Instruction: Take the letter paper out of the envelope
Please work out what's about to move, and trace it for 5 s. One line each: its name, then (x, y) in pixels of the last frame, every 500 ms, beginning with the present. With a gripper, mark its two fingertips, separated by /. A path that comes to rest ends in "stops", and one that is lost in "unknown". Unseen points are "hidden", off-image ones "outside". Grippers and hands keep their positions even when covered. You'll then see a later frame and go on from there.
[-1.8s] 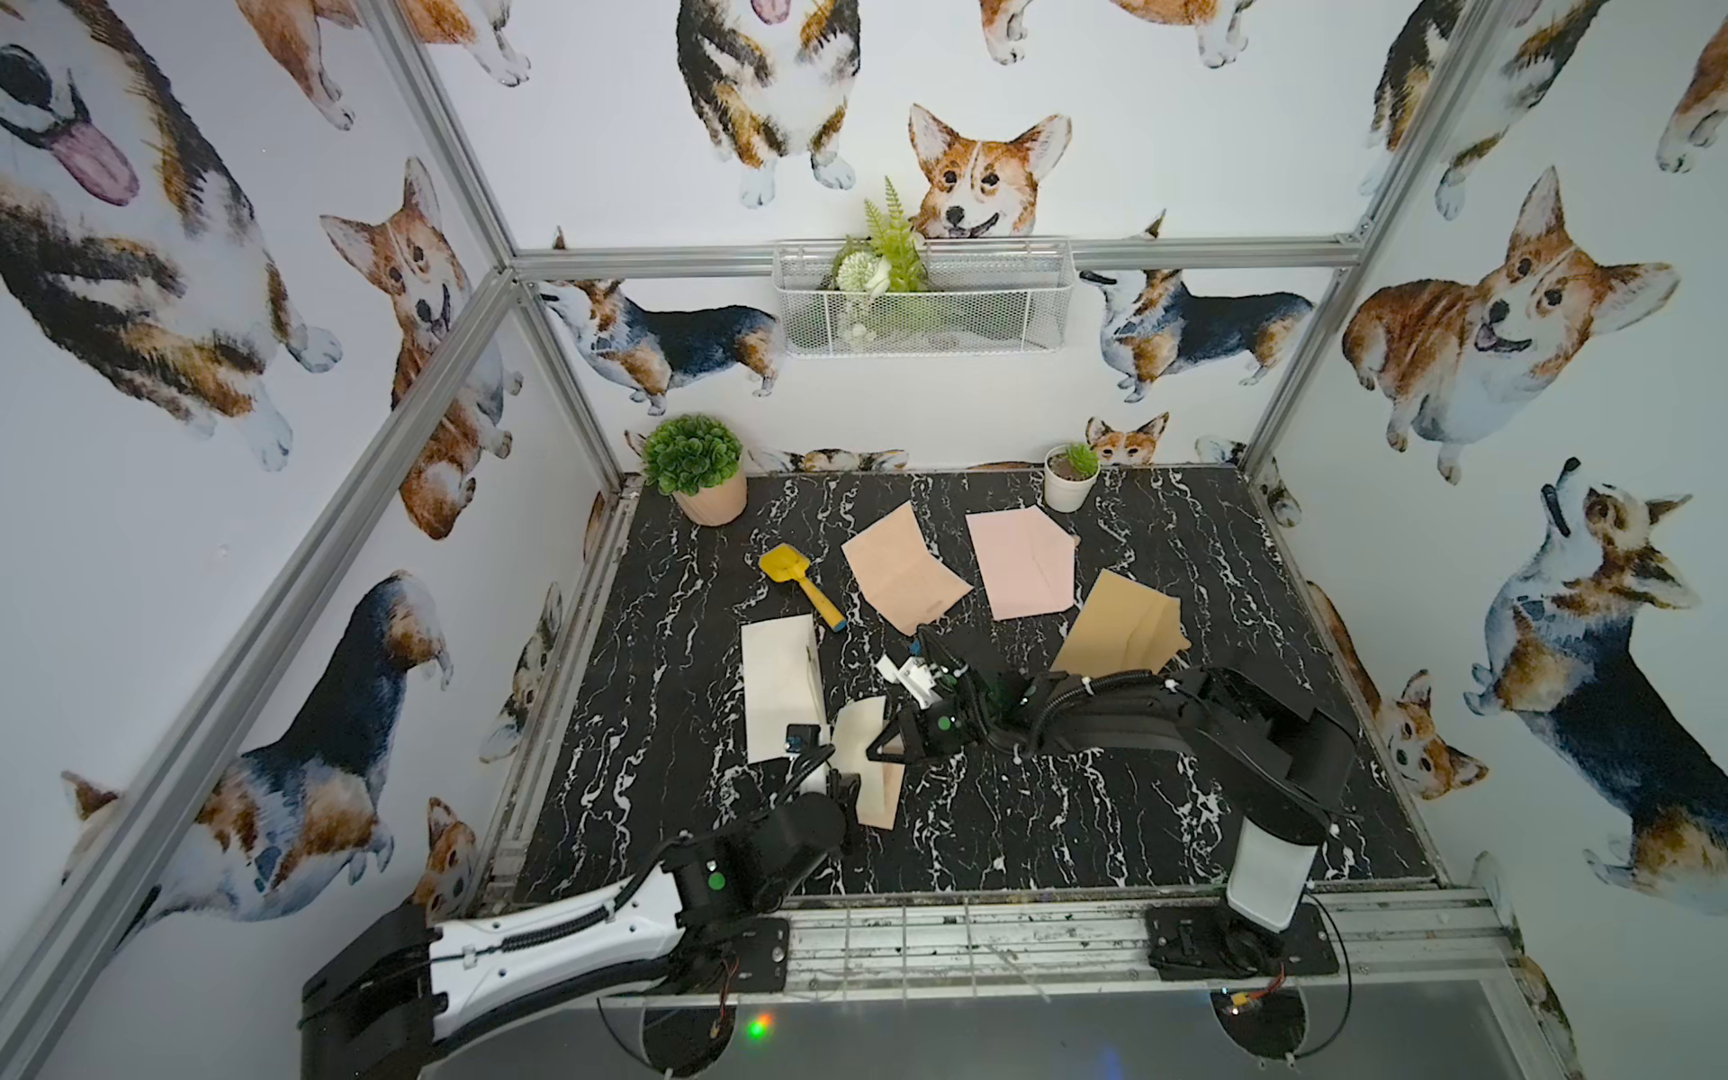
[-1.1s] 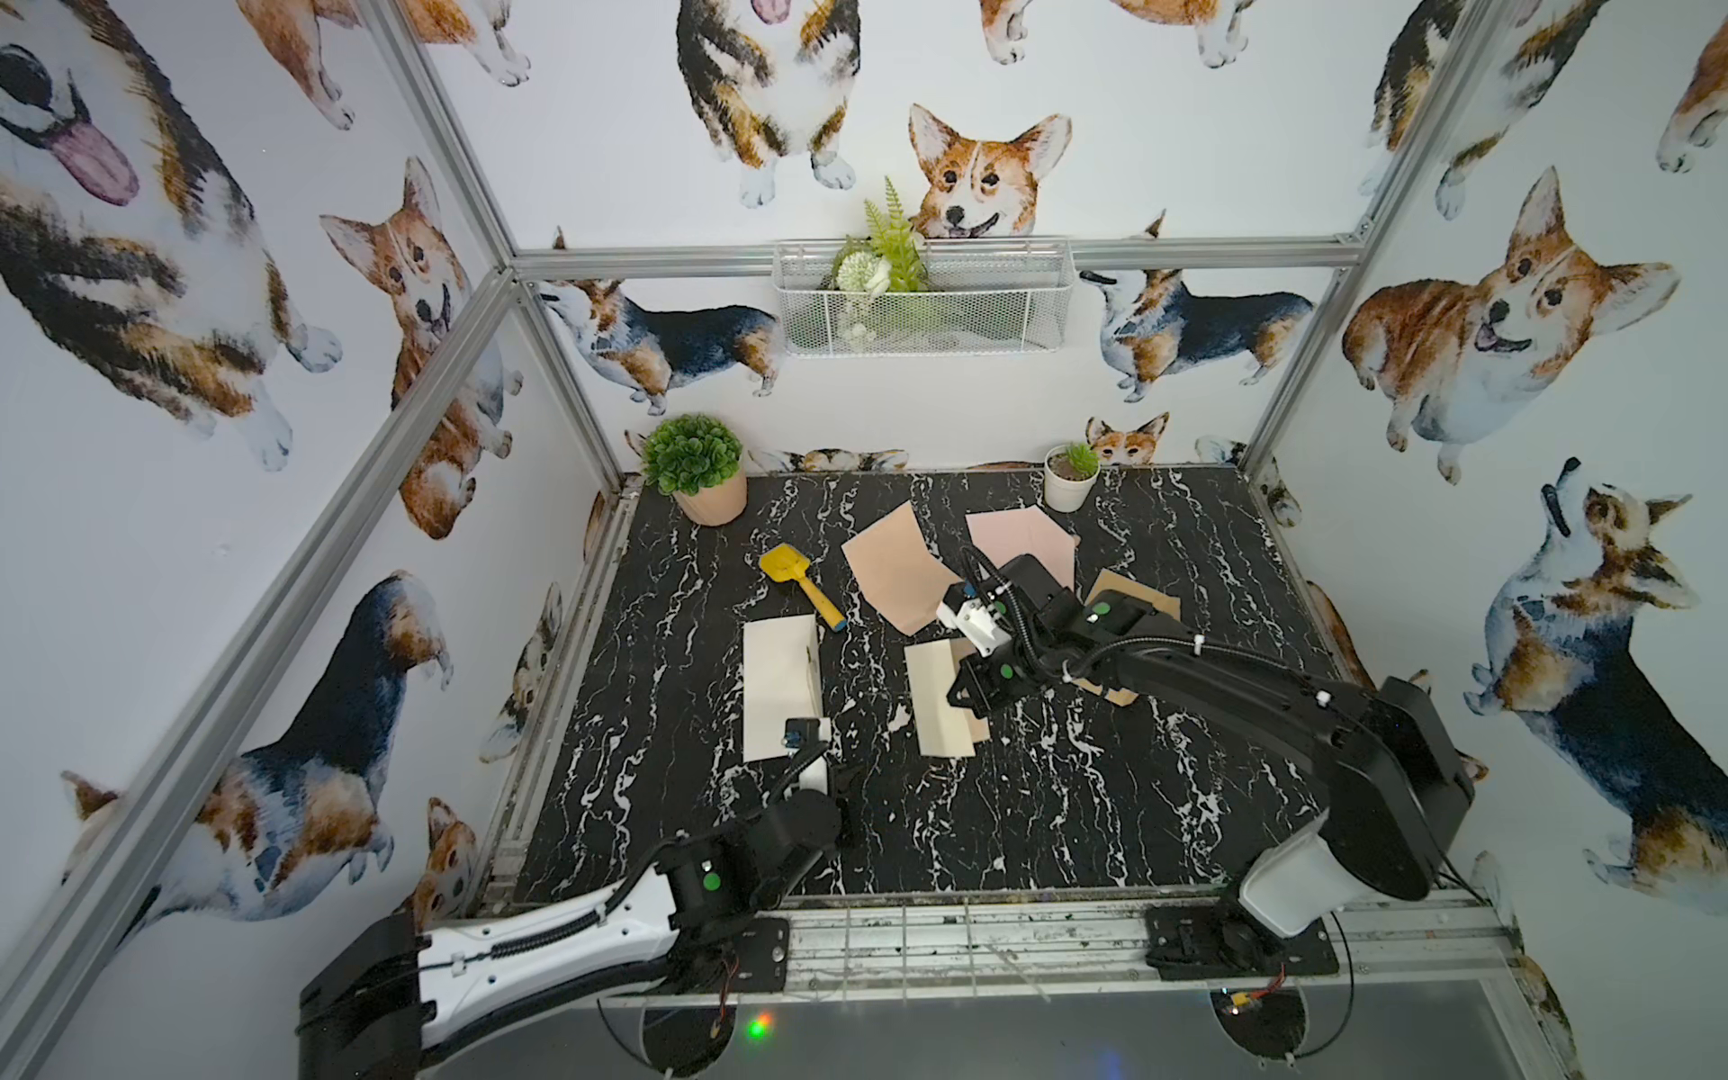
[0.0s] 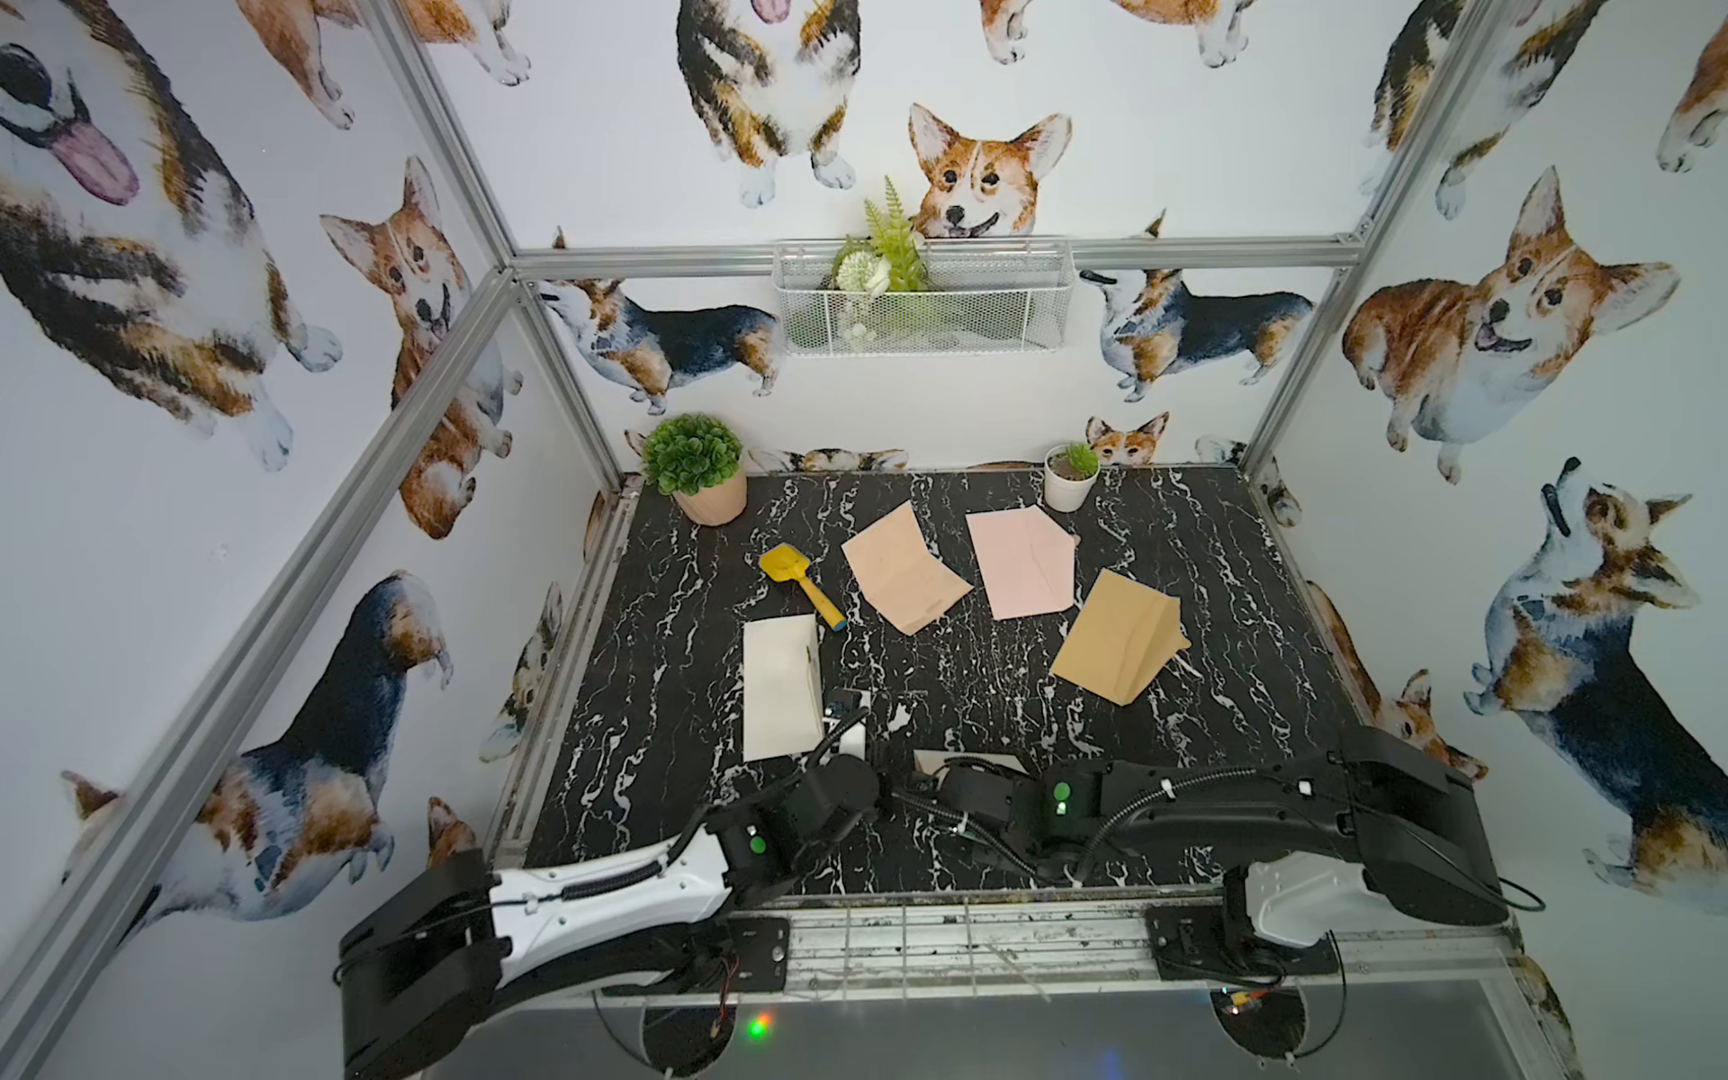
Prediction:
folded peach letter paper: (967, 788) (967, 794) (967, 788) (967, 783) (967, 783) (967, 783) (959, 785) (942, 787) (923, 782) (937, 729) (971, 711)
robot's left gripper: (878, 741)/(891, 744) (898, 745)/(909, 748) (874, 741)/(884, 743) (883, 757)/(893, 758) (900, 782)/(900, 782) (911, 797)/(912, 797) (912, 797)/(912, 797) (913, 792)/(913, 792) (915, 777)/(915, 777) (880, 779)/(882, 780) (890, 784)/(892, 784)
robot's right gripper: (984, 811)/(984, 811) (979, 824)/(979, 824) (970, 831)/(975, 809) (965, 827)/(976, 791) (1009, 742)/(1039, 730) (995, 773)/(1020, 771) (984, 770)/(1005, 770) (979, 773)/(986, 775) (963, 767)/(963, 767) (963, 719)/(963, 719) (1006, 684)/(1006, 684)

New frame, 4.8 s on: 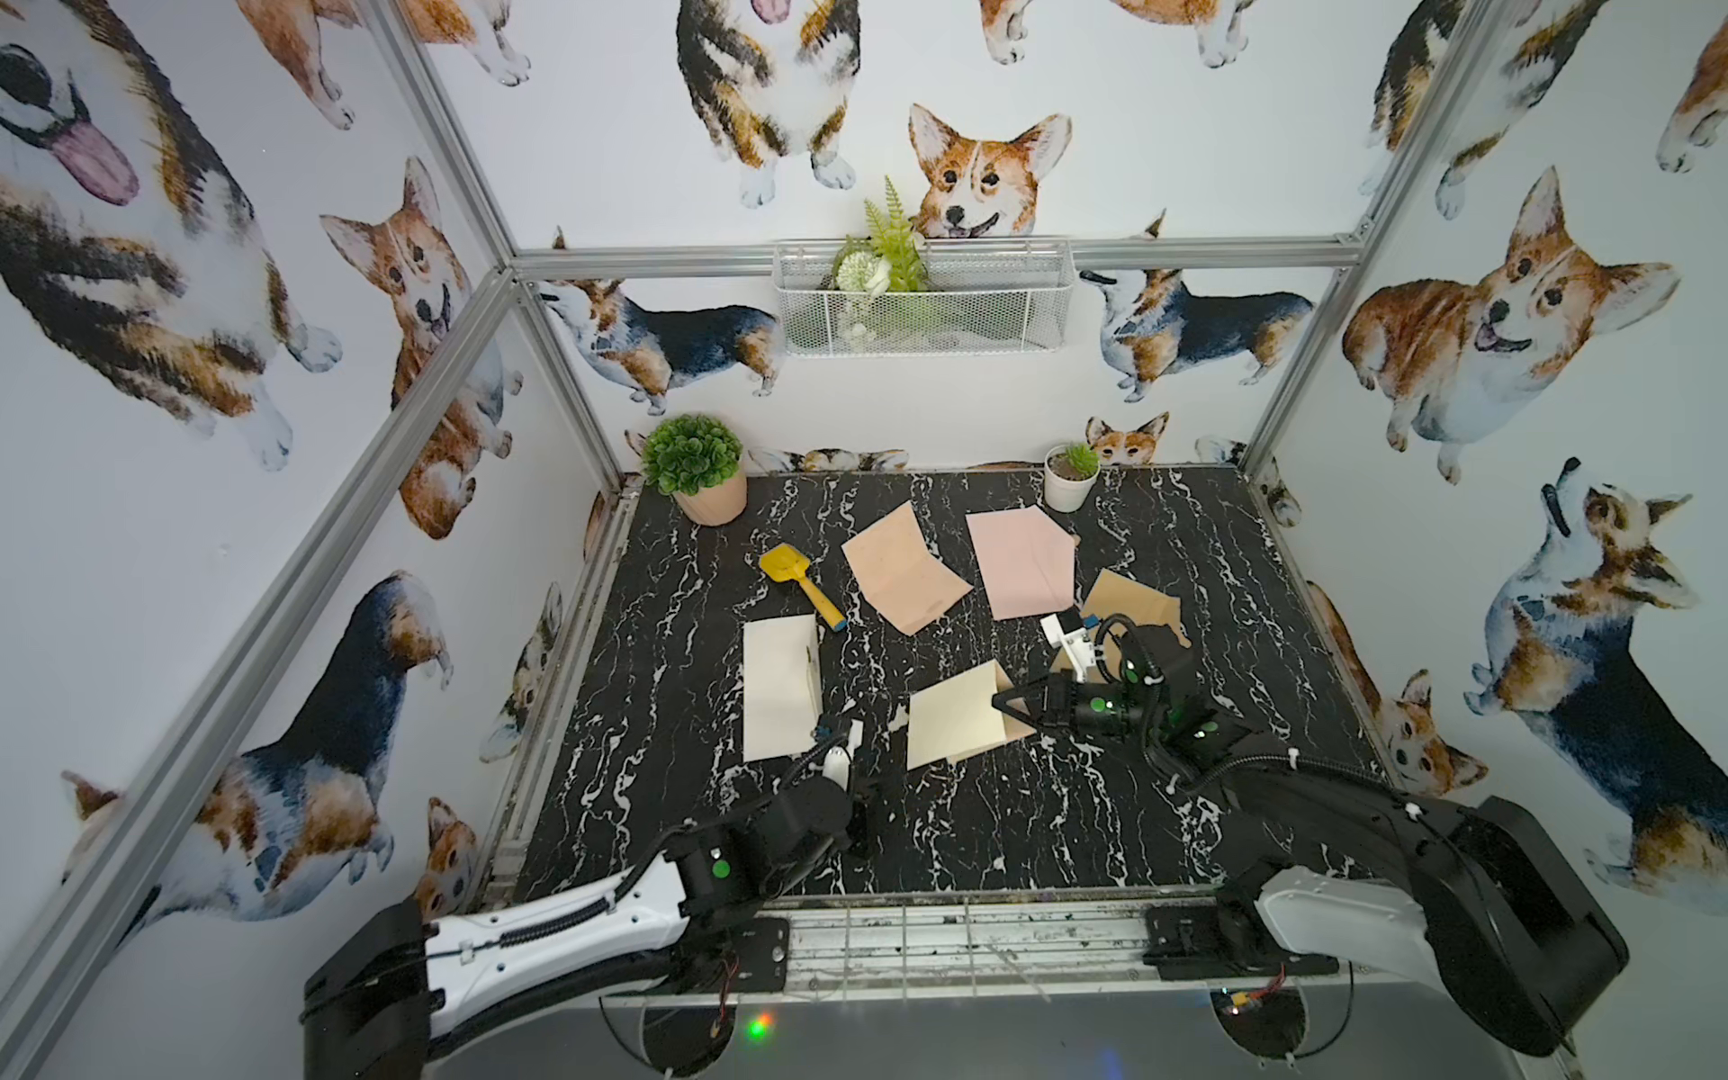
folded peach letter paper: (967, 713) (979, 708) (991, 707) (998, 716) (984, 718) (961, 725) (989, 761) (997, 771) (1000, 776) (997, 766) (983, 762)
robot's left gripper: (883, 782)/(884, 783) (893, 763)/(920, 771) (946, 760)/(978, 789) (933, 730)/(981, 769) (951, 737)/(1001, 782) (953, 735)/(1003, 780) (960, 735)/(972, 745) (960, 741)/(961, 742) (962, 743)/(962, 743) (957, 736)/(957, 736) (941, 737)/(941, 737)
robot's right gripper: (996, 701)/(996, 701) (1016, 698)/(1016, 698) (1018, 686)/(1018, 686) (1018, 710)/(1018, 710) (1013, 710)/(1013, 710) (994, 720)/(995, 720) (996, 734)/(996, 734) (1003, 720)/(1015, 721) (1015, 751)/(1034, 752) (1030, 771)/(1053, 771) (1015, 766)/(1037, 767)

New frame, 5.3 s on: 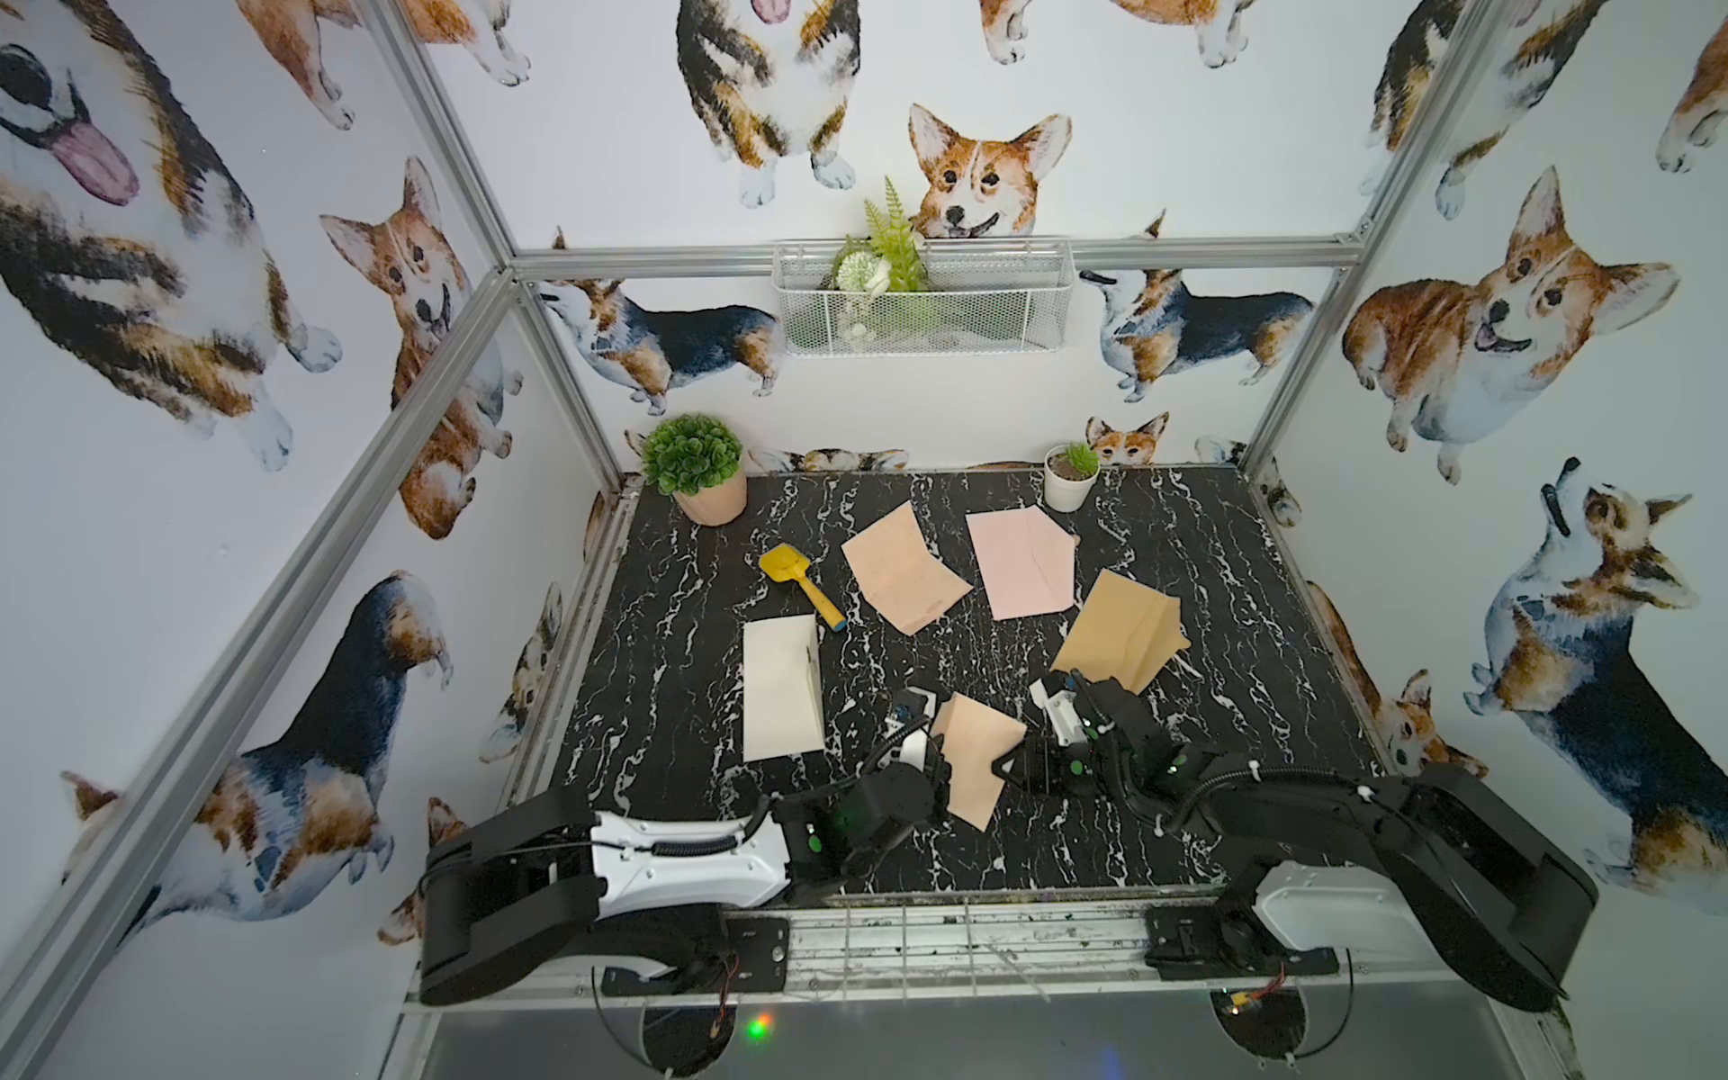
robot's left gripper: (941, 736)/(941, 736) (921, 724)/(921, 724) (895, 731)/(895, 731) (898, 754)/(905, 756) (896, 755)/(911, 758) (887, 749)/(912, 753) (887, 721)/(911, 725) (971, 747)/(984, 751) (996, 756)/(1004, 758) (990, 752)/(997, 754) (965, 688)/(988, 696)
robot's right gripper: (996, 768)/(1018, 770) (979, 743)/(979, 743) (1018, 750)/(1018, 750) (1028, 759)/(1028, 759) (1038, 764)/(1038, 764) (1039, 763)/(1052, 764) (1053, 743)/(1068, 744) (1051, 714)/(1051, 714) (1022, 739)/(1022, 739) (1012, 755)/(1012, 755) (1038, 682)/(1043, 682)

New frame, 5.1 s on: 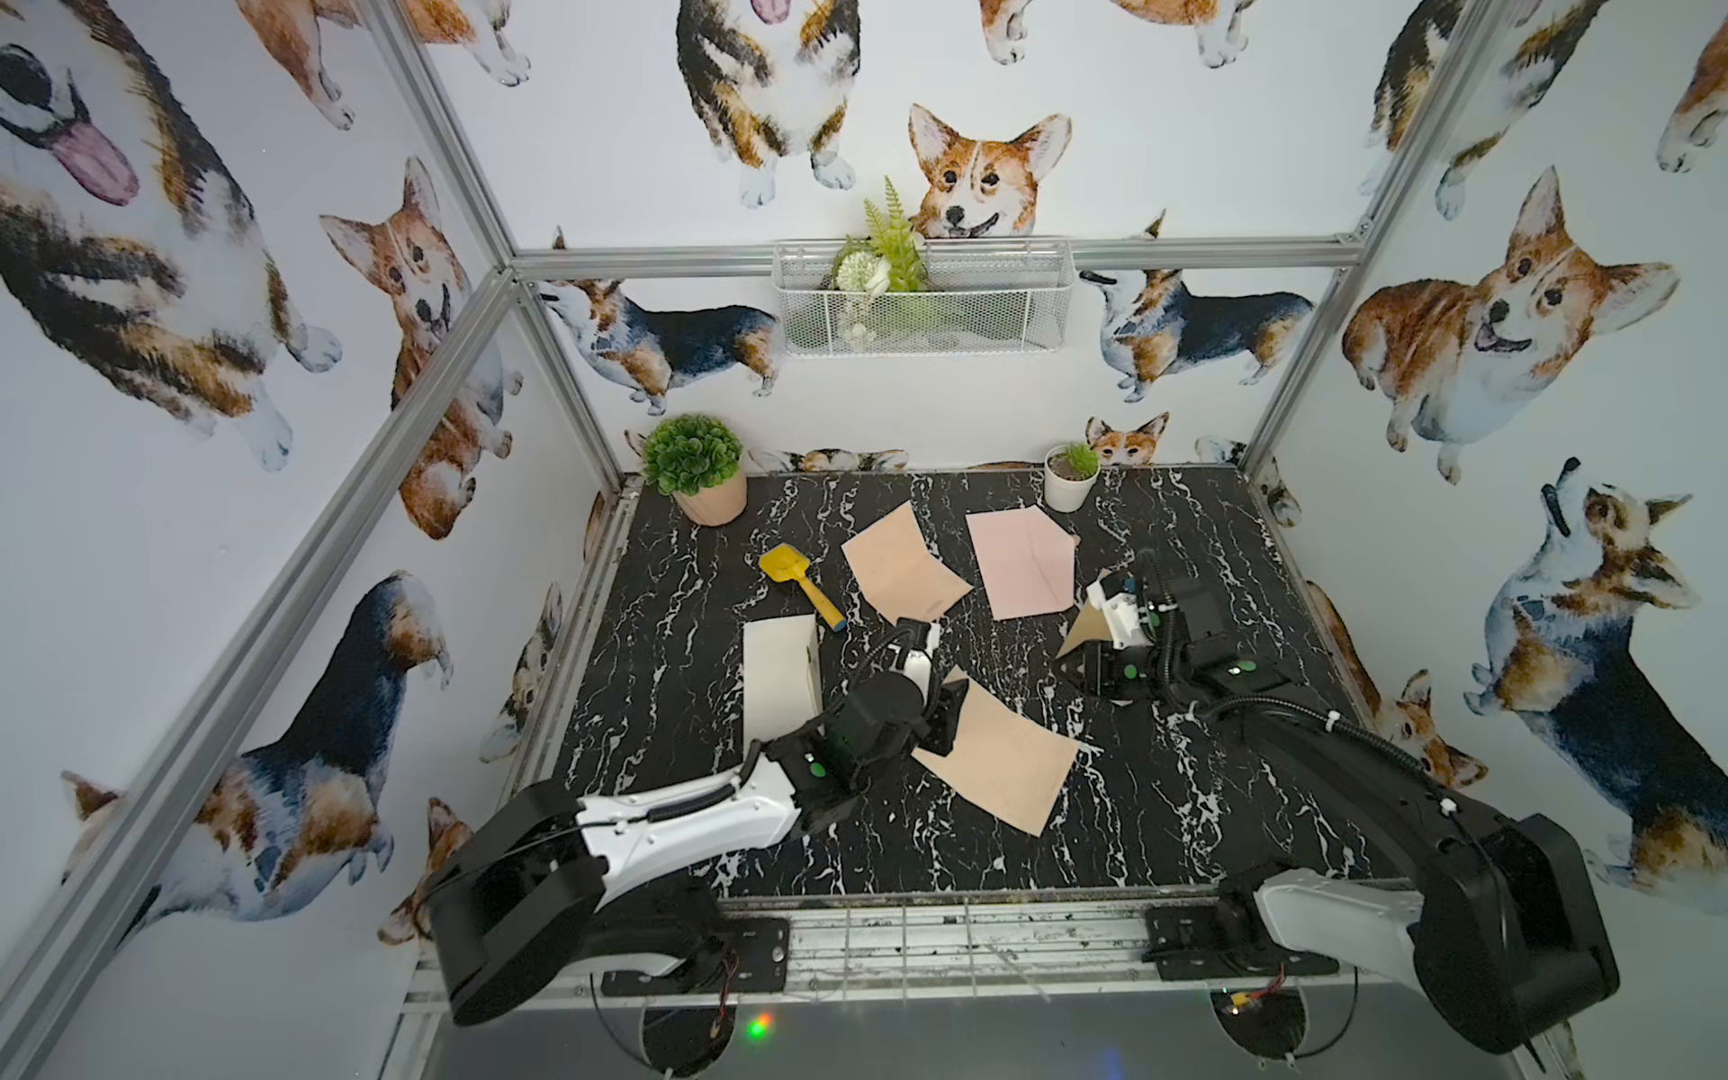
robot's left gripper: (942, 674)/(968, 682) (712, 644)/(784, 639) (710, 632)/(776, 629) (692, 639)/(757, 635) (701, 620)/(765, 617) stops
robot's right gripper: (1052, 667)/(1064, 668) (1167, 638)/(1215, 652) (1199, 641)/(1254, 656) (1150, 628)/(1205, 630) (1156, 618)/(1221, 624) stops

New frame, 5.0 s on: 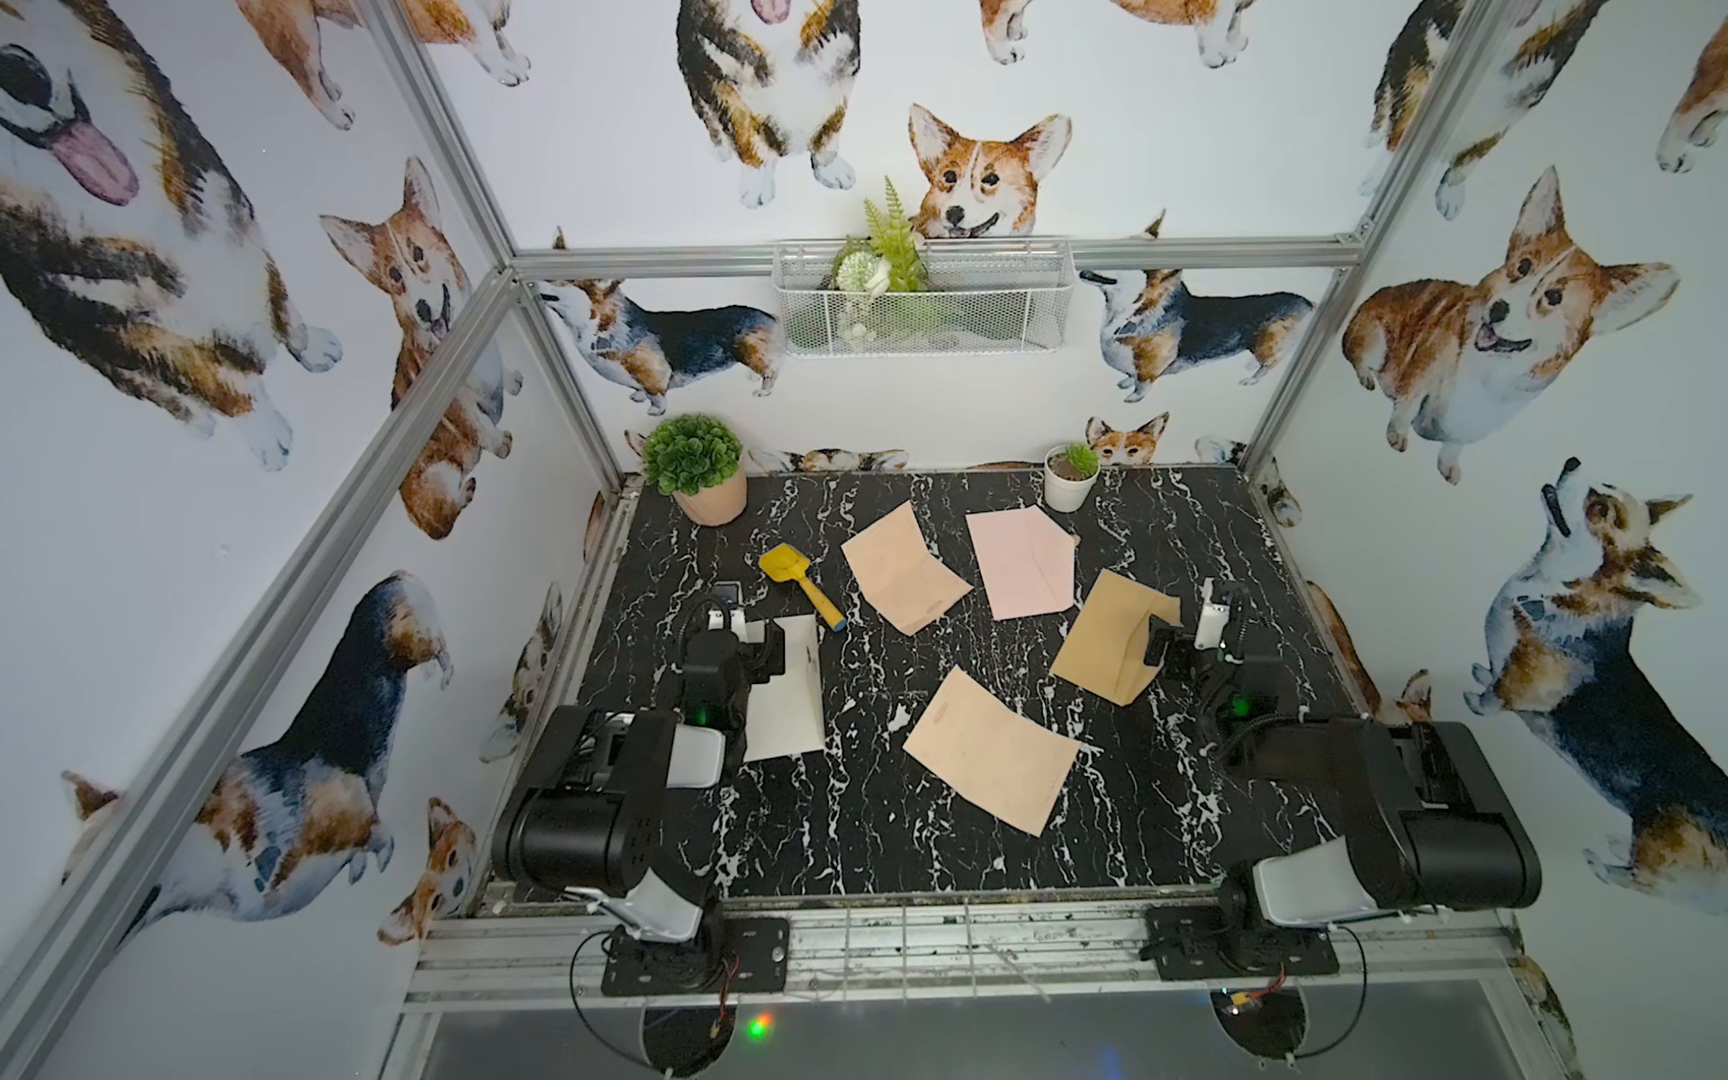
robot's left gripper: (704, 621)/(769, 619) (704, 622)/(769, 619) (704, 622)/(769, 619) (701, 628)/(765, 626) (762, 591)/(822, 598) (770, 634)/(831, 639) stops
robot's right gripper: (1154, 619)/(1218, 625) (1154, 619)/(1218, 625) (1154, 619)/(1218, 625) (1154, 619)/(1218, 625) (1142, 583)/(1212, 587) (979, 643)/(1029, 614) (988, 668)/(1019, 657) (961, 669)/(983, 661) (945, 701)/(964, 691) (955, 707)/(960, 704) (975, 666)/(975, 666)

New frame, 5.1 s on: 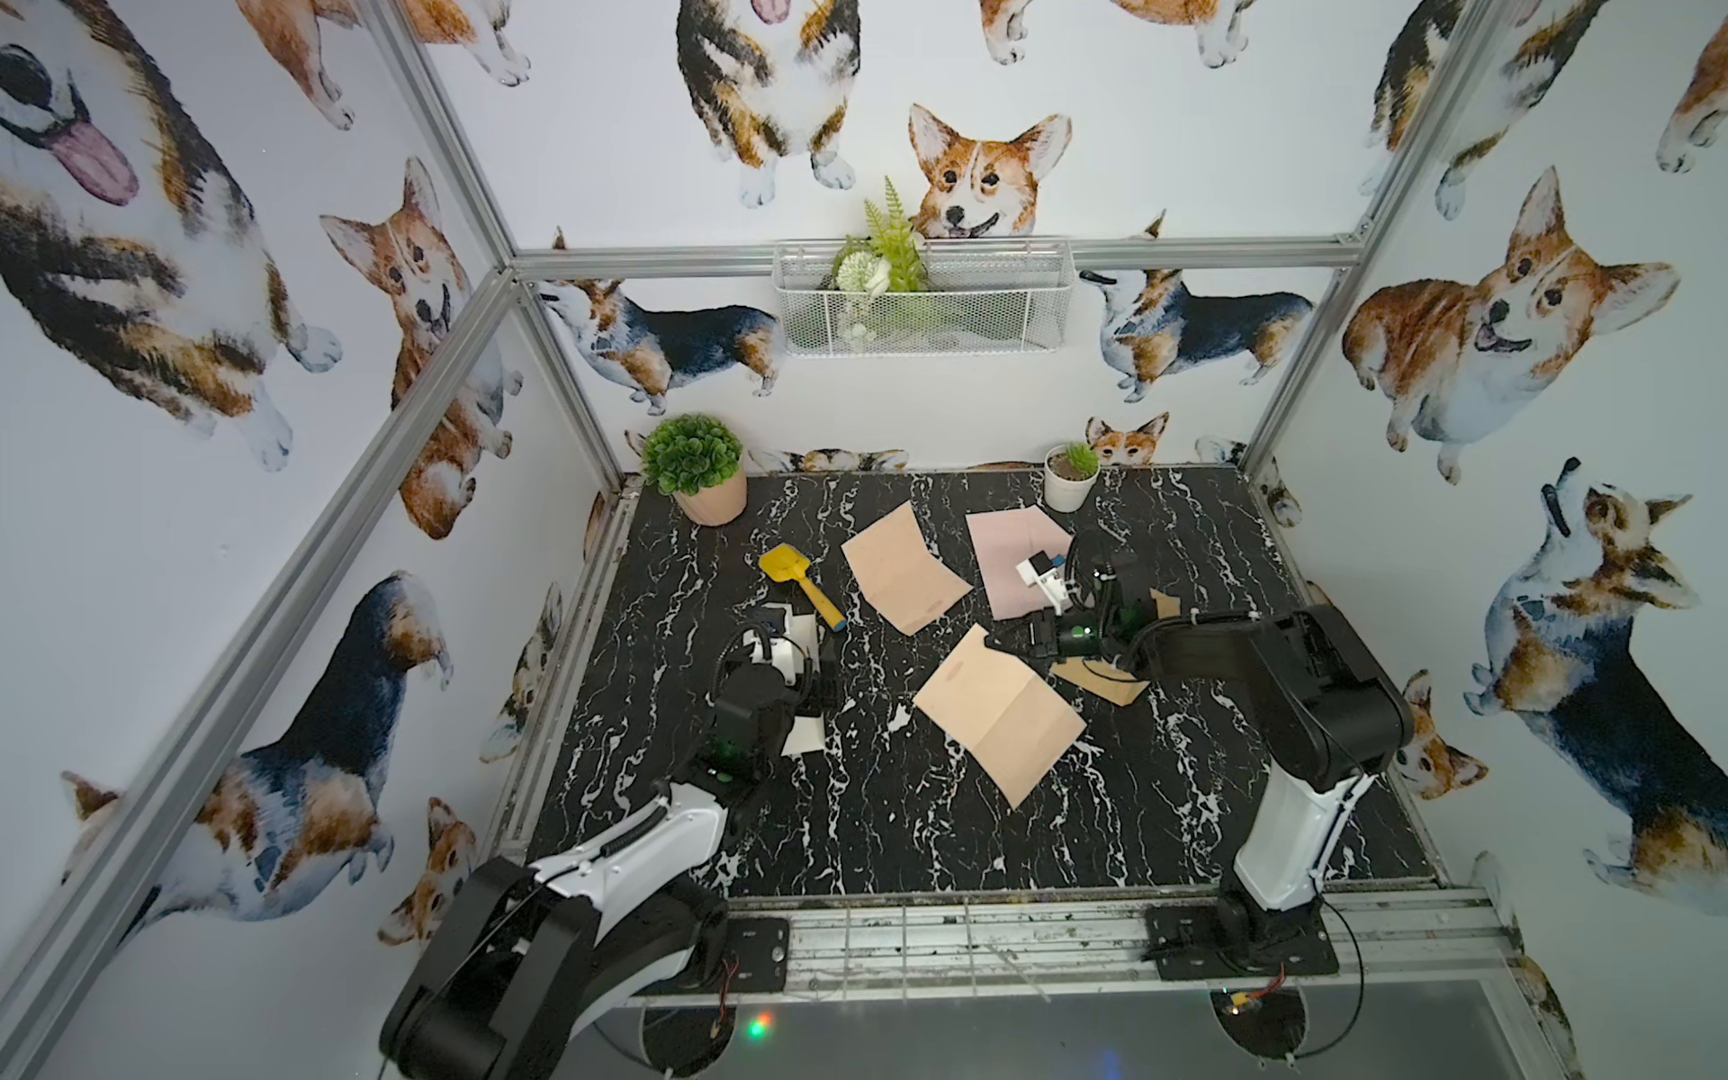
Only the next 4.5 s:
folded peach letter paper: (999, 713) (1082, 628) (1166, 543) (1180, 526) (1178, 532) (1179, 548) (1179, 558) (1177, 557) (1177, 559) (1192, 555)
robot's right gripper: (987, 644)/(987, 644) (1160, 511)/(1161, 511) (1210, 478)/(1210, 478) (1206, 481)/(1206, 481) (1216, 494)/(1216, 494) (1209, 506)/(1221, 514) (1188, 470)/(1211, 477) (1088, 515)/(1105, 519) (1119, 564)/(1139, 574) (1167, 569)/(1186, 584)

